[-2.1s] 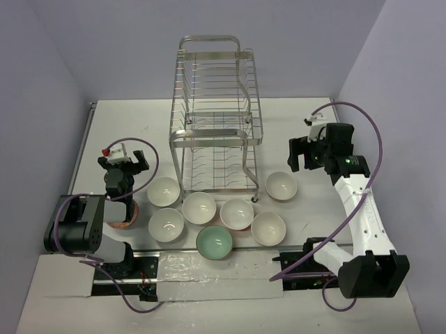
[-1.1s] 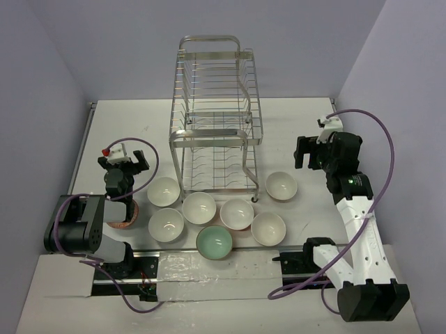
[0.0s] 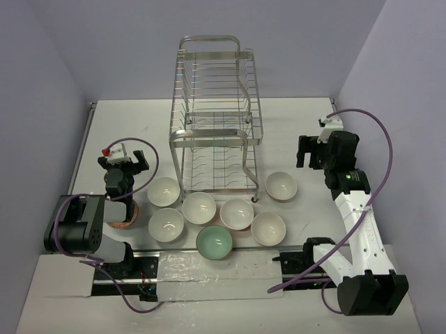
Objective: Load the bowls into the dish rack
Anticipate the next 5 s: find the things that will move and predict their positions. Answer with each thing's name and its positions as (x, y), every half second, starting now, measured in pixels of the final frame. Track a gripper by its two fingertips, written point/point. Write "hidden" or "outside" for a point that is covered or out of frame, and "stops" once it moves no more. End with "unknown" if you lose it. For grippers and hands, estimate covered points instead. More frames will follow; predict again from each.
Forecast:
robot's left gripper: (119, 155)/(141, 151) (119, 155)/(141, 151) (119, 155)/(142, 151) (119, 156)/(142, 152) (116, 146)/(140, 143) (109, 150)/(135, 148) (106, 152)/(131, 150) (111, 154)/(136, 153) (114, 155)/(139, 155) (115, 156)/(139, 156) (116, 158)/(140, 159)
robot's right gripper: (298, 153)/(324, 153) (295, 154)/(320, 153) (290, 158)/(314, 156) (289, 162)/(312, 159) (289, 169)/(312, 167) (290, 174)/(311, 170) (287, 180)/(304, 177) (290, 182)/(299, 180) (290, 180)/(296, 179) (290, 181)/(295, 181) (291, 183)/(293, 183)

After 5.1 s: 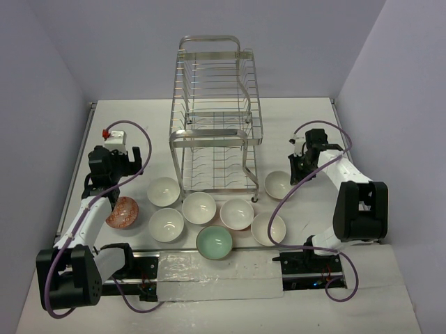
white bowl with beige outside: (279, 185) (278, 180) (277, 174) (276, 159) (272, 136) (263, 130) (254, 126) (250, 122) (245, 121) (240, 122) (237, 120)
robot's left gripper: (117, 158)/(140, 159) (117, 158)/(141, 159) (117, 159)/(141, 160) (113, 152)/(138, 153) (109, 153)/(134, 152) (99, 156)/(125, 154) (90, 160)/(116, 156) (86, 161)/(112, 156) (83, 163)/(109, 157) stops
robot's right gripper: (291, 183)/(293, 183) (291, 183)/(292, 183) (289, 178)/(291, 178) (287, 155)/(288, 154) (285, 123)/(286, 123) (276, 123)/(277, 123) (267, 119)/(268, 118) (263, 115)/(264, 114) (258, 113)/(259, 113) (251, 117)/(252, 117) (248, 115)/(249, 114)

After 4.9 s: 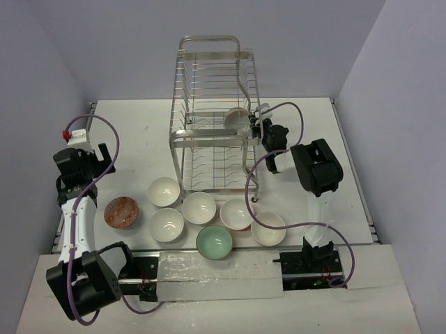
robot's right gripper: (249, 115)/(250, 115) (247, 114)/(248, 113) (246, 112)/(247, 111) (245, 109)/(246, 109) (244, 108)/(246, 108) (247, 113)/(248, 113) (247, 115)/(248, 114) (244, 120)/(249, 116) (243, 123)/(251, 118) (248, 123)/(257, 117) (257, 113)/(268, 107)

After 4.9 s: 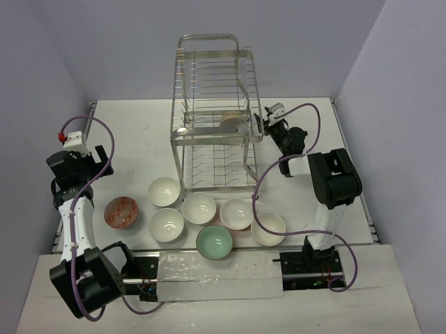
cream white bowl: (268, 229) (268, 229) (268, 229) (268, 229) (268, 229) (268, 229) (268, 229) (268, 229) (270, 227) (273, 218) (276, 199)
robot's left gripper: (84, 166)/(109, 161) (86, 163)/(111, 159) (90, 161)/(115, 158) (92, 162)/(116, 159) stops
robot's right gripper: (255, 113)/(265, 107) (274, 110)/(287, 104) (279, 150)/(289, 143) (278, 189)/(285, 183) (279, 207)/(283, 199) (276, 214)/(279, 206) (274, 221)/(276, 214) (274, 218)/(275, 215) (274, 216)/(275, 215) (277, 209)/(278, 208) (284, 188)/(284, 187)

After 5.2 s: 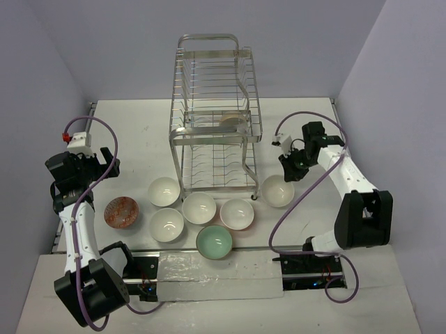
cream white bowl: (277, 191) (274, 174) (272, 161) (271, 161) (271, 161) (271, 161) (272, 161) (271, 159) (270, 157) (267, 148) (263, 141)
robot's right gripper: (286, 180)/(286, 179) (285, 162)/(286, 162) (282, 153)/(283, 152) (282, 154)/(283, 154) (281, 153)/(283, 151) (280, 150)/(283, 148) (278, 151)/(281, 150) (279, 151)/(279, 151) (281, 147)/(281, 147) (280, 137)/(280, 137) (275, 131)/(275, 131)

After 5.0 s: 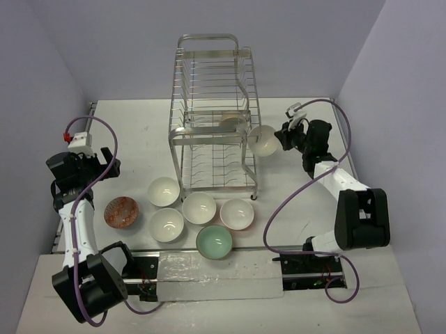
cream white bowl: (263, 141) (254, 142) (245, 144) (240, 144) (239, 140) (238, 138) (238, 138) (240, 137) (248, 139) (263, 155) (278, 171)
robot's right gripper: (275, 132)/(275, 132) (267, 124)/(267, 124) (259, 133)/(259, 133) (254, 135)/(254, 135) (252, 130)/(252, 130) (249, 128)/(249, 128) (248, 127)/(248, 127) (254, 126)/(254, 126) (258, 126)/(258, 126) (282, 131)/(282, 131) (287, 160)/(287, 160)

